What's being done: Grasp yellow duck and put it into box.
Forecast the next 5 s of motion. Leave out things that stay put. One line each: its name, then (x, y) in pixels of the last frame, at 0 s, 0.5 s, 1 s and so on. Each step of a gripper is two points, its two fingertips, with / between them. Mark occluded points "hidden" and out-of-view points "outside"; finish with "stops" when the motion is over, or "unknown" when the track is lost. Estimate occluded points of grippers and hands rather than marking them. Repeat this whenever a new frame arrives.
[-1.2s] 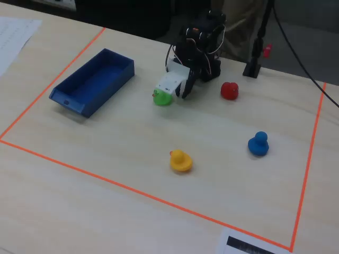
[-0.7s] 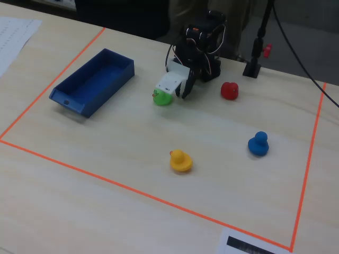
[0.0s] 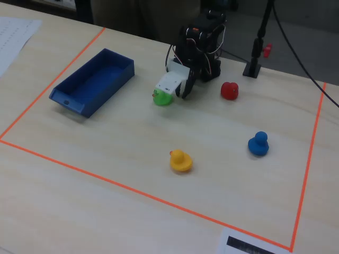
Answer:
yellow rubber duck: (181, 161) (181, 161) (181, 161) (181, 161) (181, 161) (181, 161) (181, 161) (177, 157) (162, 137) (146, 117) (87, 69)
gripper: (180, 98)/(181, 99) (179, 98)/(182, 99) (180, 98)/(180, 98) (181, 76)/(196, 79) (177, 118)/(199, 126) (177, 142)/(197, 152) (173, 150)/(194, 161) (166, 156)/(184, 165) (172, 161)/(178, 164) (166, 146)/(168, 147) (62, 48)/(63, 49)

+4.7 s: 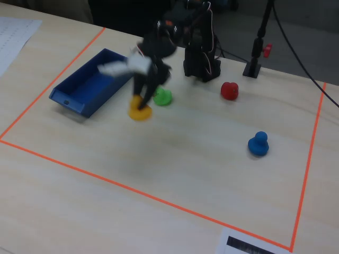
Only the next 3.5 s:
yellow rubber duck: (139, 109) (53, 43) (80, 63) (85, 74) (91, 85) stops
gripper: (130, 108)/(133, 108) (52, 40)/(52, 42) (78, 62)/(78, 64) (90, 76)/(92, 83) (86, 64)/(86, 64) (165, 93)/(165, 93) (182, 102)/(182, 102) (184, 101)/(184, 101)

